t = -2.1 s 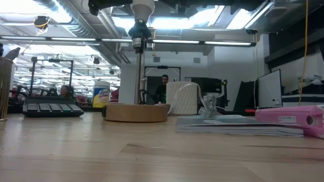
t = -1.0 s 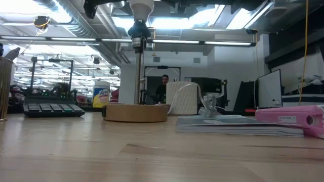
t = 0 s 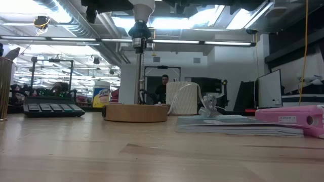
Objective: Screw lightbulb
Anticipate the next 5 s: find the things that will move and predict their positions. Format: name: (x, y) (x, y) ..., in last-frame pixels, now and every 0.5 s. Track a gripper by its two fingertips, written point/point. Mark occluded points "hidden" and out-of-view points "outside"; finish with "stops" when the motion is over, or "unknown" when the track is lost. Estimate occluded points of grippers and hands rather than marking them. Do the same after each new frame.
robot's left gripper: (132, 10)/(132, 10) (129, 9)/(129, 9) outside outside (133, 1)/(133, 1) outside outside outside outside outside outside

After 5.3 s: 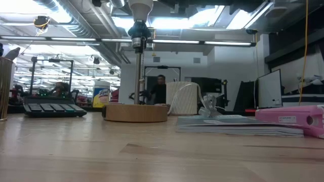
robot's left gripper: outside outside outside outside (128, 2)/(128, 2) (129, 1)/(129, 1) outside outside outside outside outside

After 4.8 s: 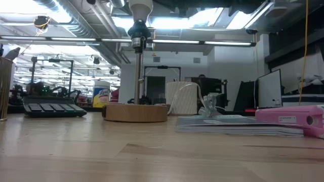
robot's left gripper: outside outside outside outside (130, 6)/(130, 6) outside outside outside outside outside outside

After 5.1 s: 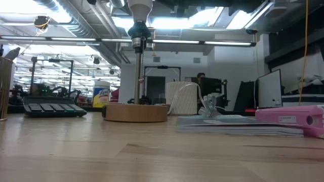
robot's left gripper: outside outside outside (127, 1)/(127, 1) (127, 5)/(127, 5) (127, 7)/(127, 7) (128, 7)/(128, 7) (128, 7)/(128, 7) (128, 7)/(128, 7) (128, 7)/(128, 7) outside

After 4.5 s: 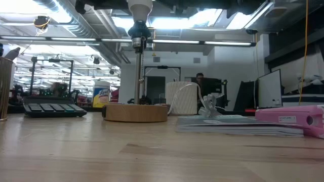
robot's left gripper: (128, 7)/(128, 7) outside outside outside outside (129, 1)/(129, 1) outside stops

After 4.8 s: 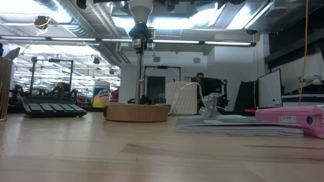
robot's left gripper: outside outside outside outside outside (131, 5)/(131, 5) (131, 9)/(131, 9) outside outside outside outside

